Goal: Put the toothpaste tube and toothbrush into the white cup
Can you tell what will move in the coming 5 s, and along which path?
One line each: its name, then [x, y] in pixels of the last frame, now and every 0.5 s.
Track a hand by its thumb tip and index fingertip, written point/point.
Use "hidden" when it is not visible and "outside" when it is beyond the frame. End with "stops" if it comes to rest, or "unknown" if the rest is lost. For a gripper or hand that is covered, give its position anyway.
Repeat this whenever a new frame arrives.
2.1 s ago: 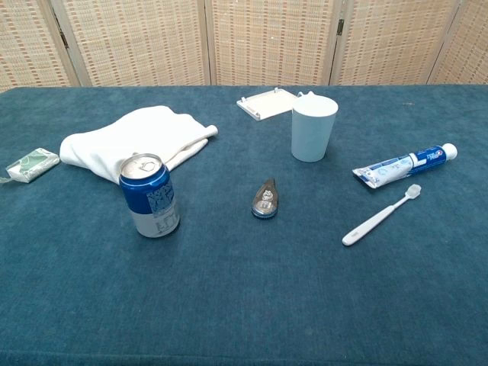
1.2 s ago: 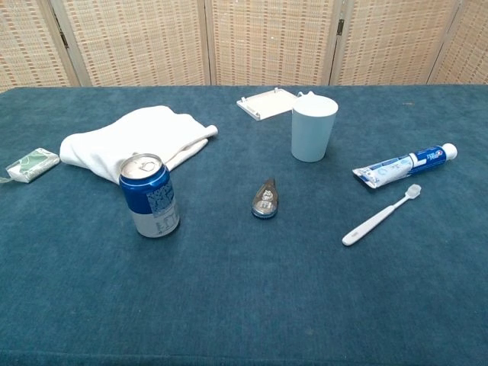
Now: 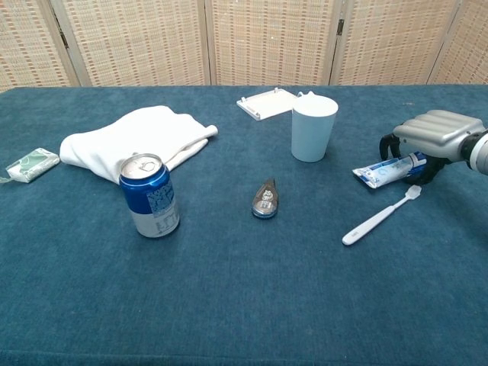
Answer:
blue and white toothpaste tube: [405, 166] [405, 143] [385, 87] [347, 43] [315, 54] [300, 63] [303, 72] [306, 89] [305, 95] stops
five-fingered robot hand: [405, 179]/[384, 158] [396, 150]/[388, 127] [373, 89]/[376, 64] [337, 39]/[351, 15] [306, 49]/[321, 25] [293, 61]/[306, 38] [297, 72]/[311, 48] [304, 78]/[317, 49] [321, 60]/[329, 27] [391, 61]/[379, 72] [404, 151]/[391, 176]

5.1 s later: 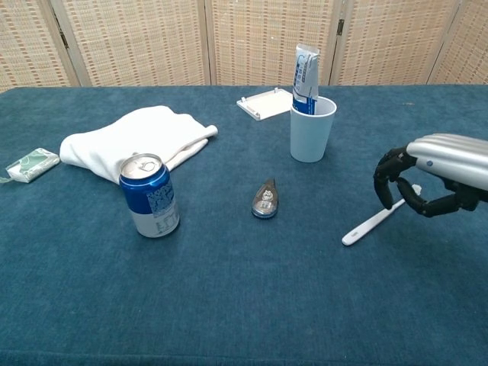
white toothbrush: [382, 216] [382, 216] [382, 216] [384, 217] [398, 218] [417, 216] [416, 216] [408, 221] [397, 230] stops
five-fingered robot hand: [400, 183]/[389, 207] [373, 230]/[346, 210] [362, 230]/[338, 224] [374, 235]/[350, 233] [414, 233]/[388, 232] [443, 210]/[420, 213] [431, 186]/[416, 198] [411, 196]/[393, 208] [404, 214]/[383, 220] [406, 229]/[391, 213] [400, 235]/[387, 221]

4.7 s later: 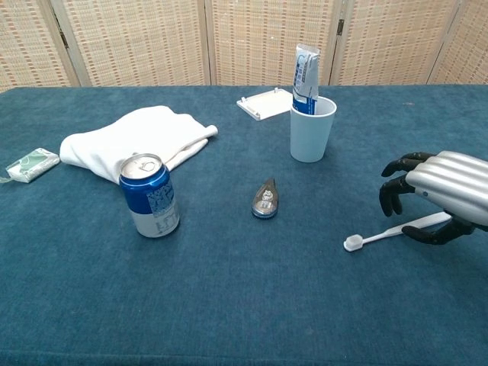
white toothbrush: [397, 230] [397, 230] [397, 230] [397, 230] [397, 206] [403, 120] [389, 49] [345, 45] [331, 59] [332, 90] [332, 104]
five-fingered robot hand: [403, 229]/[388, 215] [398, 239]/[386, 226] [394, 237]/[387, 227] [393, 237]/[387, 228] [393, 212]/[389, 205] [400, 127]/[401, 119] [389, 44]/[396, 33] [346, 39]/[352, 30] [330, 53]/[338, 45] [341, 61]/[343, 48] [396, 72]/[385, 61]

